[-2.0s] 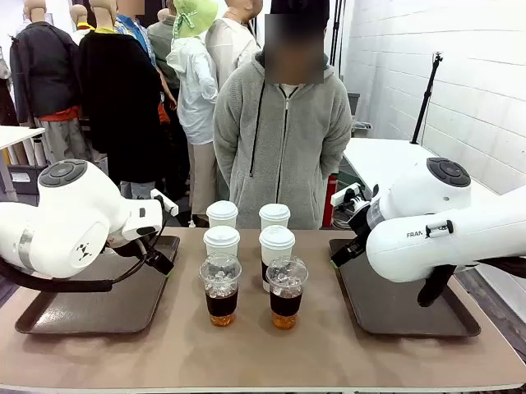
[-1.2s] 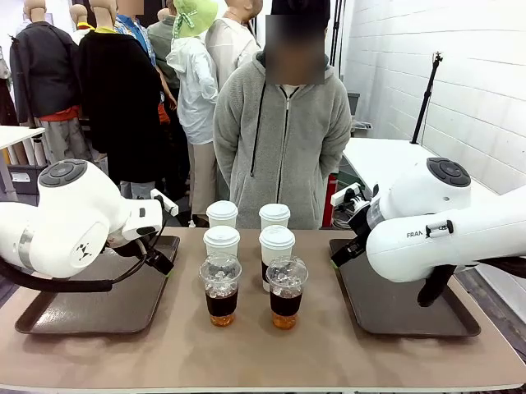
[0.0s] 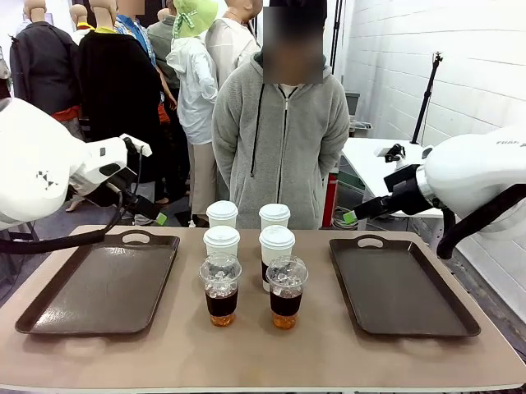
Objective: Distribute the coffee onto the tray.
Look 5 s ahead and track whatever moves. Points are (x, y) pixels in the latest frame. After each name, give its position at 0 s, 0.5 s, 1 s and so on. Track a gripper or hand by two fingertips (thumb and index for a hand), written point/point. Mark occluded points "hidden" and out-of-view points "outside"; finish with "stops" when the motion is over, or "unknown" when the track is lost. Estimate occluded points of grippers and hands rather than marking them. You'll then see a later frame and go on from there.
white lidded coffee cup with black sleeve: (223, 258) (223, 258) (223, 258) (223, 258) (223, 258) (223, 258) (223, 258) (222, 256) (208, 235) (169, 216) (123, 222)
hand on the left: outside outside outside (209, 236)/(203, 243) (179, 211)/(171, 216) (196, 191)/(168, 197) (233, 222)/(206, 237) (236, 226)/(212, 245) (221, 203)/(194, 218) (185, 192)/(151, 198) (142, 201)/(102, 204)
robot's left gripper: (164, 222)/(139, 212) (154, 219)/(133, 212) (149, 217)/(129, 216) stops
robot's right gripper: (368, 216)/(346, 219) (370, 215)/(353, 213) (374, 220)/(360, 216) (375, 222)/(360, 217) (378, 223)/(362, 218) (377, 223)/(362, 218) (377, 223)/(362, 218) (378, 223)/(362, 218) (371, 219)/(359, 221) (356, 224)/(354, 240) (356, 241)/(361, 263)

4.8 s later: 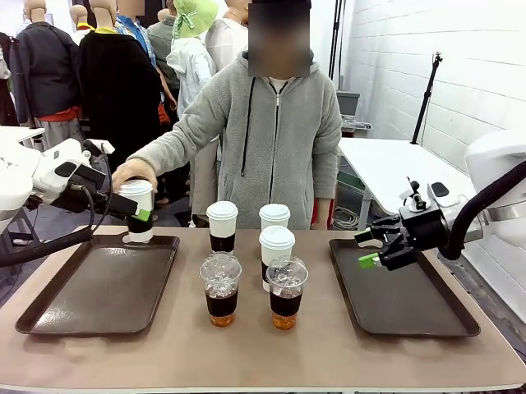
white lidded coffee cup with black sleeve: (137, 211) (101, 240) (81, 253) (76, 260) stops
hand on the left: (155, 191)/(116, 194) (122, 215)/(82, 218) (101, 235)/(58, 229) (99, 241)/(45, 234) (154, 223)/(138, 222) (213, 232)/(209, 238) (215, 235)/(212, 242) (217, 236)/(213, 243) (217, 236)/(213, 243) (220, 231)/(215, 237) (252, 204)/(240, 212)
robot's right gripper: (355, 239)/(359, 260) (356, 239)/(360, 261) (348, 249)/(353, 273) (331, 264)/(337, 289) (326, 270)/(332, 294) (326, 270)/(332, 294) (320, 277)/(325, 301) (308, 278)/(312, 303) (302, 280)/(308, 303) (296, 280)/(302, 304) (289, 283)/(296, 307)

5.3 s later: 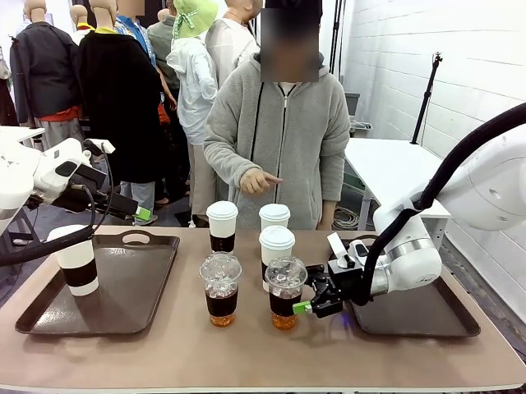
white lidded coffee cup with black sleeve: (274, 232) (274, 232) (275, 230) (273, 194) (216, 199) (159, 204) (102, 209) (100, 218) (99, 227) (97, 236) (97, 236)
clear iced coffee cup with black sleeve: (286, 292) (284, 293) (284, 293) (284, 293) (313, 281) (342, 268) (372, 256) (369, 251) (367, 246) (365, 241) (361, 238)
hand on the left: (281, 181)/(262, 191) (294, 208)/(276, 216) (288, 204)/(279, 215) (278, 173)/(269, 182) (225, 179)/(209, 184) (173, 186)/(150, 186) (121, 192)/(90, 187) (150, 195)/(126, 193) (180, 198)/(162, 199) (210, 201)/(197, 205) (214, 233)/(210, 239)
robot's right gripper: (285, 285)/(293, 308) (279, 285)/(287, 309) (279, 286)/(287, 309) (279, 288)/(284, 303) (293, 276)/(299, 290) (350, 257)/(361, 268) (364, 253)/(374, 264) (363, 254)/(373, 264) (364, 250)/(371, 260) (361, 239)/(366, 248) (358, 235)/(360, 244)

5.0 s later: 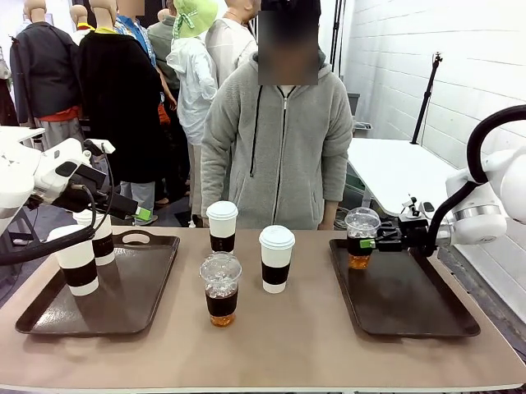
white lidded coffee cup with black sleeve: (222, 230) (222, 230) (222, 230) (222, 230) (222, 230) (222, 230) (223, 229) (223, 221) (206, 205) (181, 221) (155, 236)
hand on the left: (214, 233)/(210, 239) (214, 236)/(210, 243) (211, 237)/(207, 244) (215, 233)/(211, 239) (223, 218)/(214, 225) (228, 196)/(209, 200) (240, 207)/(215, 213) (235, 196)/(215, 207) (218, 180)/(196, 191) (196, 198)/(168, 205) (173, 216)/(140, 218)
hand on the right: (318, 231)/(321, 240) (318, 233)/(321, 242) (316, 235)/(320, 244) (316, 232)/(319, 241) (311, 231)/(315, 240) stops
robot's right gripper: (358, 235)/(360, 244) (359, 234)/(359, 241) (359, 236)/(359, 243) (359, 238)/(359, 246) (367, 245)/(366, 254) (382, 247)/(381, 256) (384, 249)/(382, 257) (384, 249)/(382, 257) (386, 253)/(385, 262) (382, 255)/(383, 267) (368, 259)/(374, 274)

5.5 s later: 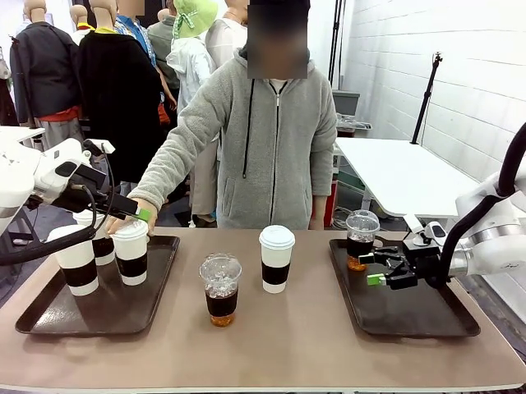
hand on the left: (151, 235)/(112, 231) (176, 225)/(153, 219) (240, 221)/(234, 224) (224, 229)/(220, 234) (219, 239)/(215, 245) (224, 233)/(219, 240) (222, 232)/(217, 239) (216, 233)/(212, 239) (214, 234)/(209, 241) (213, 230)/(208, 236) (212, 224)/(207, 231)
hand on the right: (309, 228)/(312, 237) (311, 229)/(315, 238) (315, 231)/(319, 240) (318, 233)/(321, 242) (319, 235)/(322, 244) (318, 233)/(321, 242) (313, 230)/(316, 239) (305, 228)/(309, 237) (295, 223)/(299, 233) (283, 223)/(293, 240) (273, 230)/(293, 253)
robot's right gripper: (359, 262)/(367, 279) (360, 262)/(368, 279) (352, 265)/(358, 283) (340, 267)/(341, 287) (329, 272)/(331, 295) (324, 279)/(329, 304) (325, 277)/(329, 303) (322, 279)/(327, 304) (304, 285)/(308, 311) (283, 282)/(288, 309) (285, 285)/(290, 311)

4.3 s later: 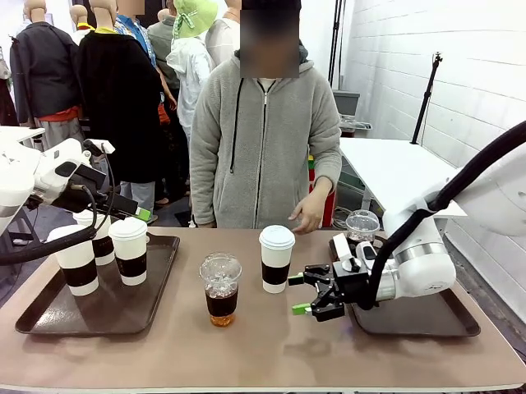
white lidded coffee cup with black sleeve: (276, 259) (276, 259) (278, 254) (269, 219) (249, 202) (221, 199) (192, 198) (163, 199) (144, 220) (140, 230) (140, 231)
hand on the left: (214, 233)/(209, 240) (211, 225)/(206, 231) (212, 224)/(207, 230) (217, 217)/(211, 220) (250, 177)/(232, 189) (236, 170)/(213, 183) (209, 174)/(183, 183) (182, 178)/(152, 185) (161, 201)/(128, 198) (156, 215)/(123, 208) (182, 193)/(150, 189)
hand on the right: (289, 218)/(293, 231) (274, 231)/(293, 254) (272, 228)/(292, 251) (273, 207)/(276, 219) (255, 192)/(252, 200) (266, 201)/(266, 210) (286, 216)/(289, 225) (303, 229)/(309, 237) (310, 229)/(314, 238) (311, 229)/(315, 238) (314, 230)/(317, 239)
robot's right gripper: (288, 283)/(292, 309) (284, 284)/(288, 310) (293, 287)/(298, 313) (319, 285)/(323, 311) (326, 283)/(329, 308) (317, 285)/(321, 311) (298, 282)/(302, 309) (301, 281)/(305, 308) (292, 278)/(296, 305) (268, 277)/(271, 304) (256, 280)/(258, 306)

